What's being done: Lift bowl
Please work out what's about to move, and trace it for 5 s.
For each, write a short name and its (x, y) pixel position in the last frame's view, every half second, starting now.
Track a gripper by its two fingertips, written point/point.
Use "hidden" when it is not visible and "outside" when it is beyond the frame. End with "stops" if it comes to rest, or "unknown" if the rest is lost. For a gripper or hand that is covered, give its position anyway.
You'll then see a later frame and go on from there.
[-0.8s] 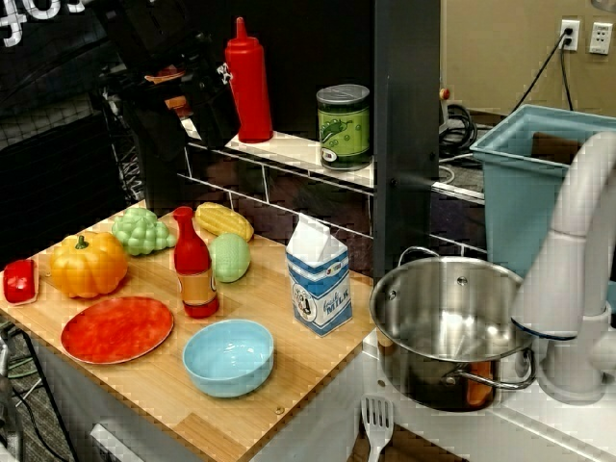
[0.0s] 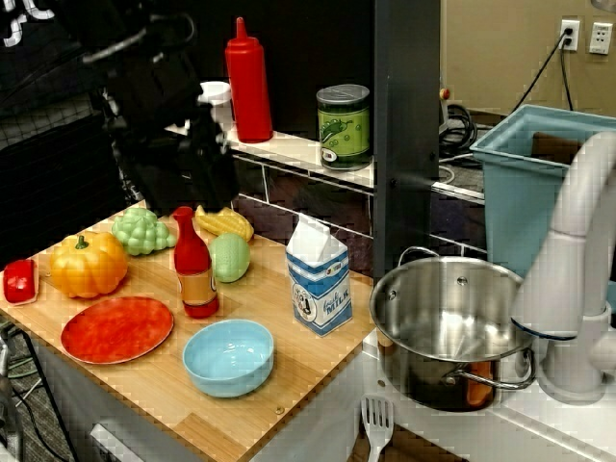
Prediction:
black robot gripper: (166, 214)/(216, 209) (166, 272)/(209, 289) (195, 277)/(234, 302) (240, 281)/(282, 304) (264, 295)/(311, 315) (258, 313)/(307, 332) (259, 333)/(310, 349) (250, 341)/(299, 359) (231, 337)/(279, 357) (232, 341)/(280, 361) (237, 351)/(280, 368)

